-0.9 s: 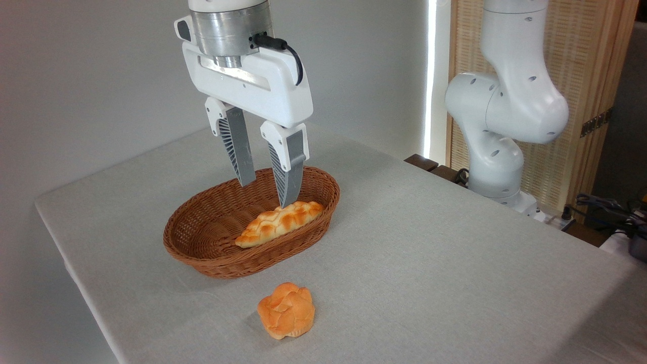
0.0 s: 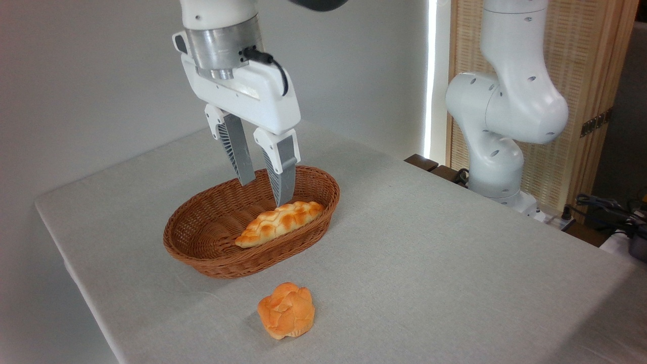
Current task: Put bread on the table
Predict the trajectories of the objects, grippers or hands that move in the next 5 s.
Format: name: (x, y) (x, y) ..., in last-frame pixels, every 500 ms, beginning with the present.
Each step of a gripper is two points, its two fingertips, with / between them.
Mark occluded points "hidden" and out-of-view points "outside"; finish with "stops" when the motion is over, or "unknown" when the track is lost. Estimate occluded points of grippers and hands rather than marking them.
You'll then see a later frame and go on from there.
long braided bread: (280, 225) (280, 225) (280, 225) (280, 225) (280, 225) (279, 224) (273, 212) (309, 220) (372, 262) (383, 277) (380, 279)
robot gripper: (248, 183)/(283, 206) (258, 189)/(288, 207) (262, 200)/(292, 218) (267, 211)/(296, 228) (270, 216)/(297, 232) (274, 217)/(293, 228) (269, 207)/(286, 215) (303, 213)/(322, 223) (364, 254)/(386, 264) (371, 265)/(400, 280) (341, 245)/(376, 263)

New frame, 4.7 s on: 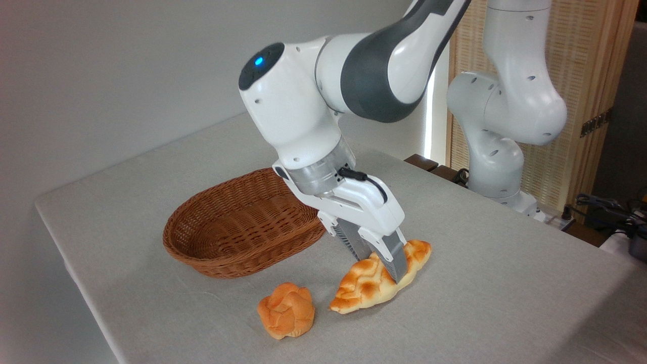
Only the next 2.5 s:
robot gripper: (366, 263)/(400, 280) (325, 233)/(360, 252) (284, 202)/(319, 225) (243, 172)/(278, 197) (250, 174)/(285, 198) (257, 175)/(291, 198)

